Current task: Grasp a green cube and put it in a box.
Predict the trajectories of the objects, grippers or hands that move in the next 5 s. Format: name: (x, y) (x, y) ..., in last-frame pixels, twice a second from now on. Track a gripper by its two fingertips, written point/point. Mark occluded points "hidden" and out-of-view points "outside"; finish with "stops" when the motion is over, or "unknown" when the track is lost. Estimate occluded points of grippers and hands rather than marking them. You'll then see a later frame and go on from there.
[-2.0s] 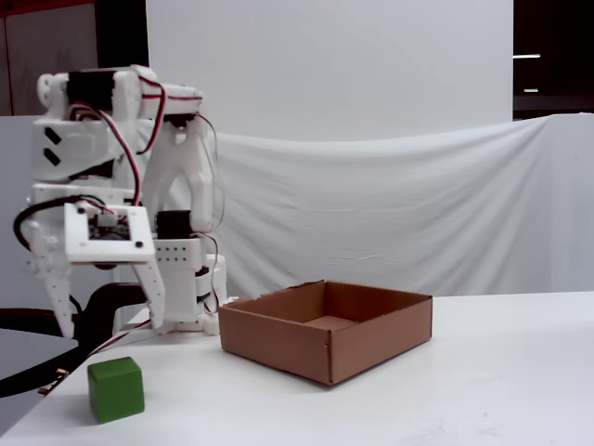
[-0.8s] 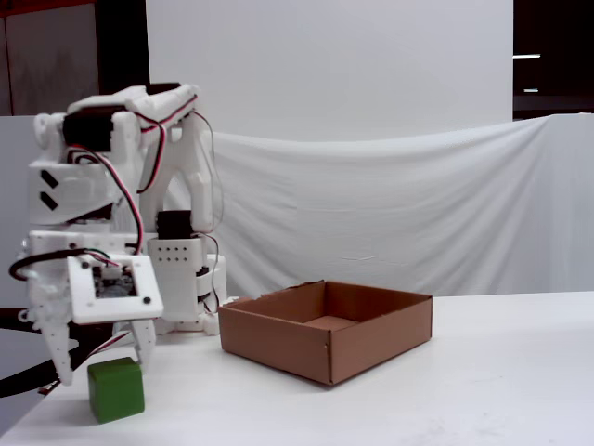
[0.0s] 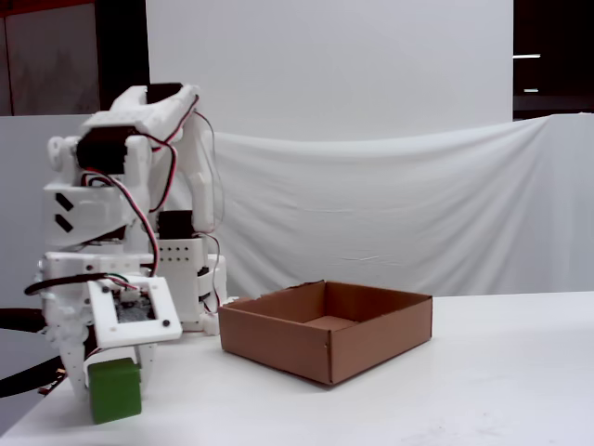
green cube: (114, 390) (116, 390) (141, 337) (205, 285) (269, 264) (296, 295) (322, 327) (321, 330) stops
gripper: (93, 430)/(120, 428) (96, 425)/(110, 424) (117, 359)/(130, 358) (181, 309)/(194, 309) (264, 262)/(276, 260) (316, 291)/(327, 289) (305, 339)/(316, 338) (301, 344)/(326, 343) (291, 340)/(336, 341) (294, 307)/(343, 298) (192, 300)/(214, 295)

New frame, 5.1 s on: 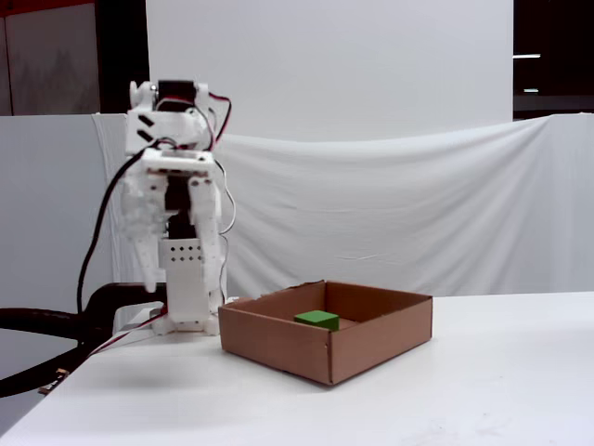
gripper: (169, 311)/(187, 307) (159, 356)/(165, 356) (164, 368)/(169, 368) (165, 369)/(177, 368) (166, 368)/(173, 368) (166, 368)/(176, 368) (165, 370)/(186, 369) stops

